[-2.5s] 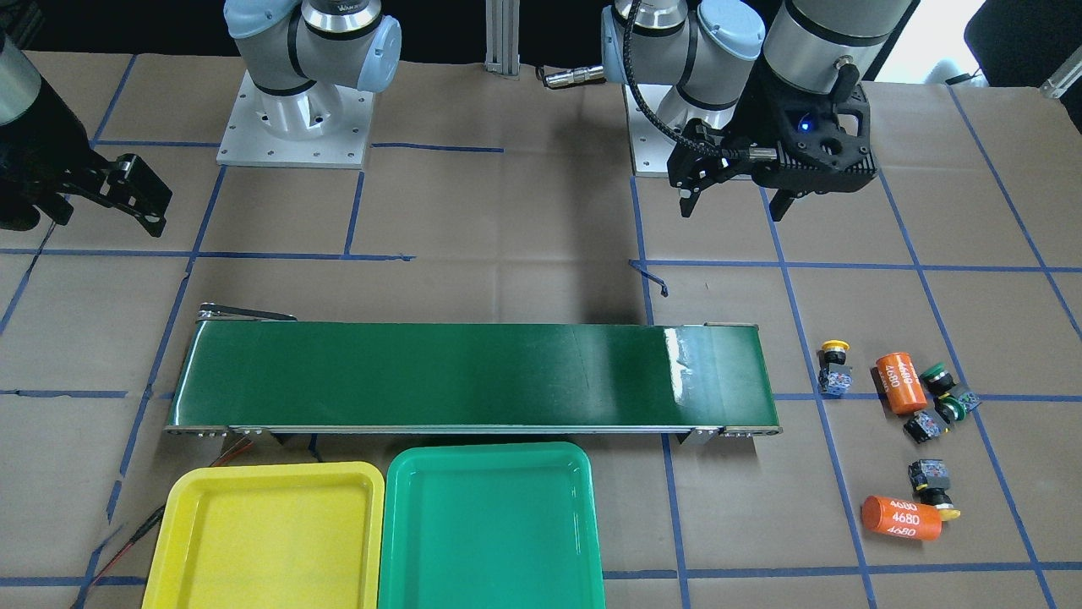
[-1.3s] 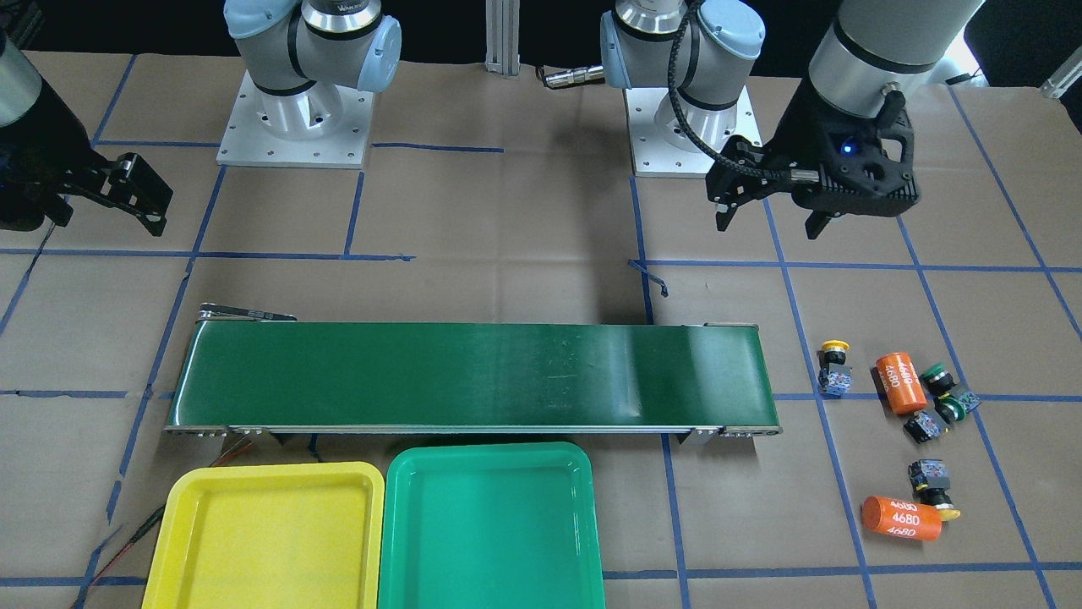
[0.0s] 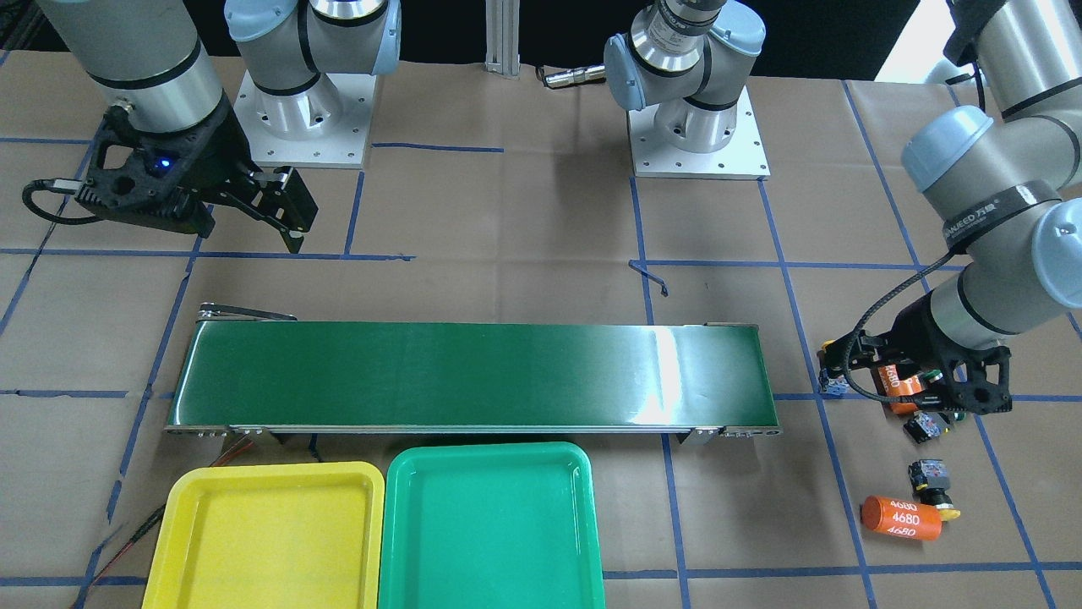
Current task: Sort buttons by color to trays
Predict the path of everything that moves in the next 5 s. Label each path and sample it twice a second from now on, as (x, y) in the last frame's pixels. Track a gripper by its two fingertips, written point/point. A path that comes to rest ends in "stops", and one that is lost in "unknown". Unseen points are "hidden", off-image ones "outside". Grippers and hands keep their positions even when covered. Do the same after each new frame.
yellow push button: (833, 369) (833, 369) (833, 369) (833, 367) (831, 360) (795, 344) (755, 360) (719, 373) (692, 376) (663, 379) (630, 378)
robot's left gripper: (893, 374)/(829, 371) (863, 385)/(807, 378) (845, 379)/(794, 371) (840, 378)/(814, 374) (848, 375)/(820, 367) (804, 358)/(779, 338) (761, 366)/(747, 339) (718, 393)/(712, 366) (714, 399)/(704, 357) (807, 442)/(773, 385) (914, 525)/(871, 463)
robot's right gripper: (292, 248)/(210, 232) (312, 240)/(230, 227) (310, 237)/(227, 227) (308, 231)/(225, 222) (308, 225)/(224, 216) (309, 223)/(224, 216) (310, 224)/(225, 217) (310, 224)/(225, 217) (310, 225)/(225, 218) (310, 225)/(226, 219) (318, 226)/(233, 228)

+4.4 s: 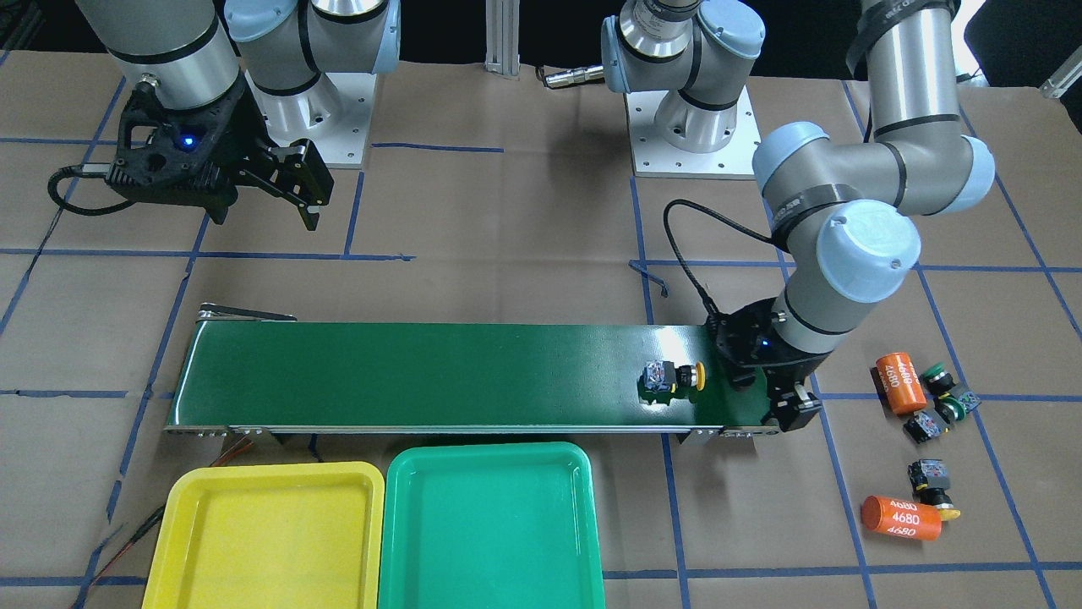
yellow push button: (671, 379) (639, 378) (607, 377) (567, 376) (527, 375) (490, 375) (454, 374) (417, 374) (381, 374) (344, 373) (308, 372)
orange cylinder marked 4680: (901, 518) (901, 518) (901, 518) (899, 517) (880, 500) (821, 449) (762, 397) (720, 372) (687, 365) (652, 365) (617, 365)
robot's left gripper: (775, 425)/(747, 369) (893, 506)/(849, 446) (932, 553)/(900, 487) (903, 553)/(884, 489) (890, 537)/(879, 497) (869, 492)/(860, 454) (776, 419)/(769, 383) (702, 376)/(696, 343) (703, 389)/(693, 340) (769, 405)/(743, 346) (878, 404)/(831, 352)
robot's right gripper: (310, 225)/(225, 218) (316, 227)/(231, 224) (320, 215)/(240, 244) (304, 200)/(253, 258) (300, 199)/(259, 261) (290, 197)/(265, 263) (292, 205)/(270, 271) (304, 257)/(284, 322) (334, 316)/(318, 376) (344, 332)/(334, 391) (313, 334)/(304, 389)

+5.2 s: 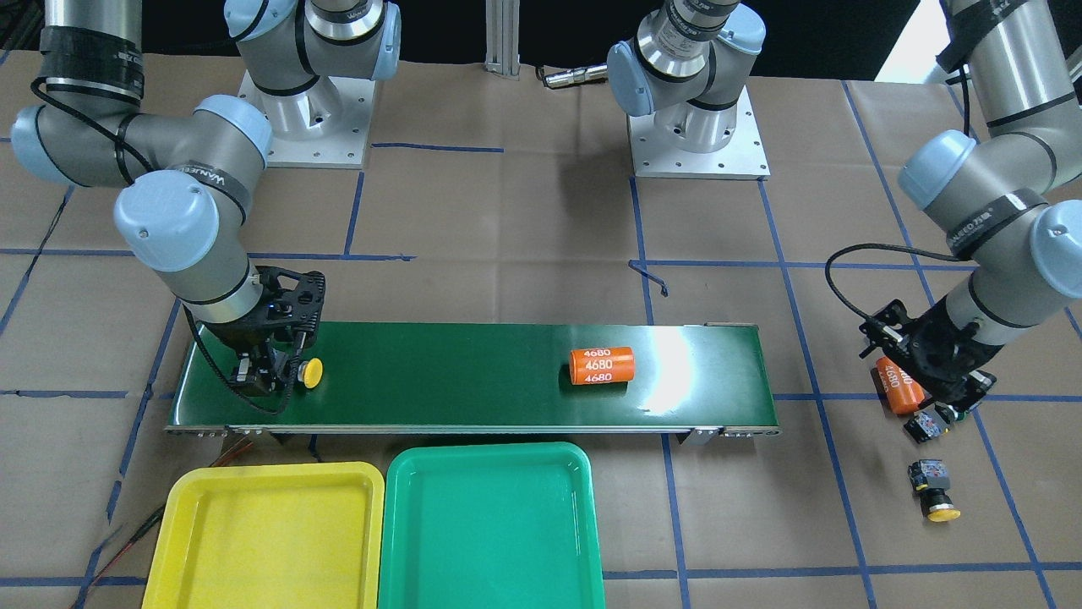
yellow push button: (292, 372) (240, 392) (188, 412) (194, 461) (233, 525) (260, 570) stops
orange cylinder marked 4680: (602, 365) (565, 365) (529, 365) (491, 365) (453, 364) (415, 364) (376, 363) (338, 362) (300, 362) (262, 362) (223, 361)
orange cylinder marked 4680: (899, 382) (900, 383) (901, 384) (887, 379) (866, 372) (831, 367) (766, 366) (700, 366) (653, 365) (618, 365) (583, 365)
robot's left gripper: (912, 403)/(860, 357) (944, 387)/(887, 357) (925, 386)/(874, 370) (914, 387)/(884, 377) (904, 377)/(873, 359) (836, 380)/(812, 351) (733, 380)/(722, 348) (700, 382)/(692, 346) (751, 402)/(727, 341) (875, 427)/(824, 374) (955, 484)/(887, 449)
robot's right gripper: (287, 339)/(277, 388) (232, 352)/(226, 378) (168, 371)/(155, 400) (142, 493)/(127, 530) (212, 551)/(204, 587) (239, 520)/(223, 597) (219, 392)/(195, 474) (275, 263)/(247, 332) (308, 237)/(289, 302) stops

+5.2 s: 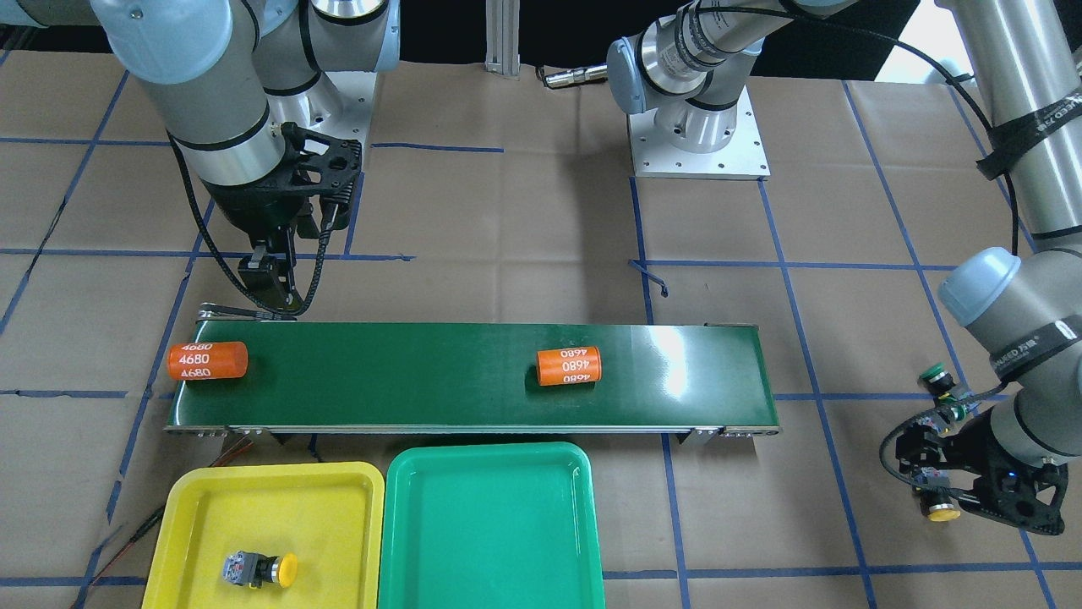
orange cylinder marked 4680: (206, 360) (173, 369) (140, 377) (107, 385) stops
orange cylinder marked 4680: (568, 365) (532, 365) (495, 365) (459, 365) (421, 365) (384, 364) (343, 364) (314, 364) (286, 364) (237, 361) (198, 373)
yellow push button: (931, 489) (930, 488) (929, 488) (928, 487) (877, 439) (824, 389) (759, 371) (728, 369) (699, 367) (660, 369) (622, 370)
robot's left gripper: (967, 490)/(899, 468) (958, 490)/(898, 485) (935, 490)/(900, 487) (935, 488)/(905, 485) (921, 460)/(887, 446) (836, 402)/(811, 376) (769, 387)/(757, 357) (713, 385)/(707, 355) (698, 389)/(692, 356) (723, 404)/(707, 345) (832, 423)/(790, 366)

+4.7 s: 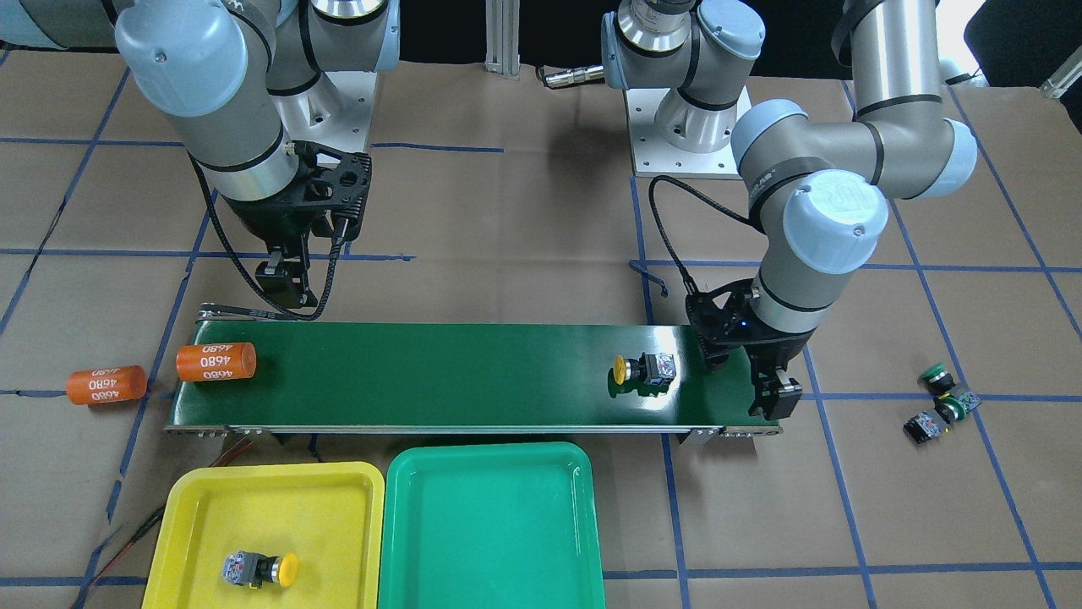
orange cylinder marked 4680: (216, 360) (185, 382) (154, 404) (133, 422) (137, 429) (145, 439) (149, 443) (149, 443) (149, 443) hidden hidden
yellow push button: (644, 370) (607, 370) (570, 369) (533, 368) (497, 367) (461, 367) (423, 367) (383, 366) (343, 365) (322, 420) (303, 479)
green push button: (935, 421) (935, 421) (935, 421) (935, 421) (935, 421) (937, 419) (887, 407) (804, 389) (721, 372) (686, 370) (654, 369)
robot's left gripper: (759, 412)/(734, 353) (881, 422)/(829, 371) (962, 433)/(905, 390) (971, 452)/(923, 404) (943, 449)/(905, 405) (936, 441)/(915, 416) (887, 444)/(870, 418) (761, 425)/(753, 397) (703, 388)/(699, 361) (701, 390)/(695, 353) (753, 407)/(734, 346)
robot's right gripper: (324, 238)/(308, 302) (324, 248)/(307, 311) (335, 262)/(318, 326) (388, 294)/(375, 358) (464, 310)/(454, 371) (472, 324)/(466, 384) (424, 339)/(415, 395) (379, 360)/(373, 385) (318, 360)/(312, 382) (244, 406)/(233, 431) (239, 501)/(229, 528)

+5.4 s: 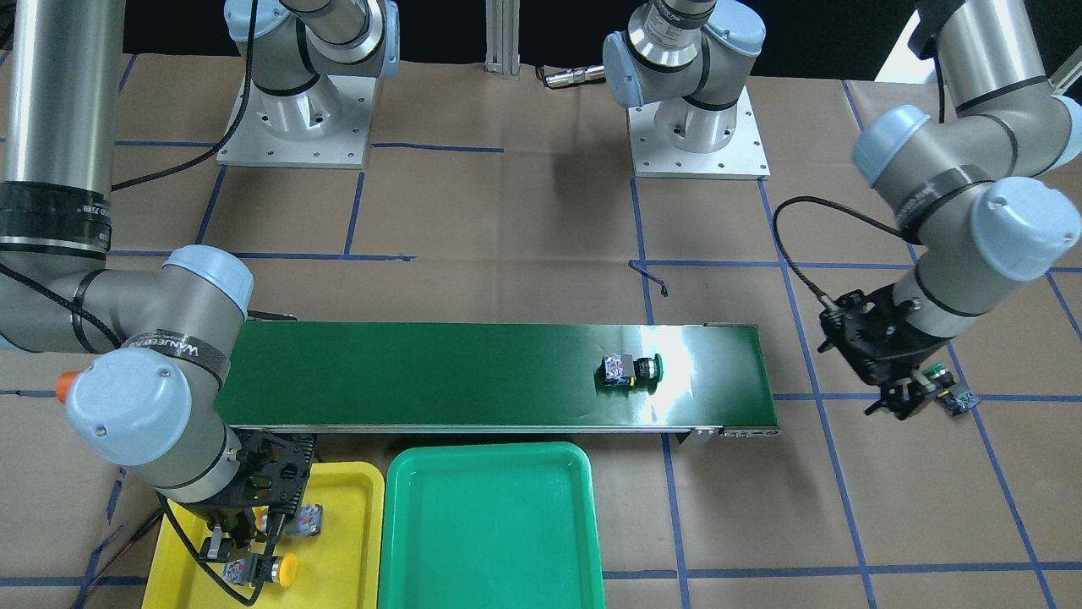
green push button: (631, 369) (595, 369) (559, 369) (523, 368) (487, 368) (451, 367) (414, 369) (378, 375) (349, 396) (338, 460) (327, 524)
green push button: (948, 391) (948, 391) (948, 391) (953, 391) (960, 391) (956, 392) (908, 390) (813, 374) (735, 364) (702, 369) (669, 375)
robot's left gripper: (861, 410)/(820, 354) (982, 392)/(919, 355) (997, 388)/(936, 380) (983, 395)/(929, 395) (971, 398)/(934, 397) (985, 399)/(949, 391) (903, 401)/(870, 378) (766, 382)/(751, 351) (715, 380)/(713, 349) (698, 392)/(699, 360) (697, 400)/(694, 344)
robot's right gripper: (262, 501)/(251, 537) (268, 444)/(241, 519) (321, 333)/(297, 407) (356, 296)/(337, 367) (393, 300)/(378, 367) (439, 320)/(429, 381) (421, 337)/(415, 395) (360, 356)/(352, 404) (302, 371)/(297, 399) (258, 396)/(248, 427) (331, 491)/(321, 527)

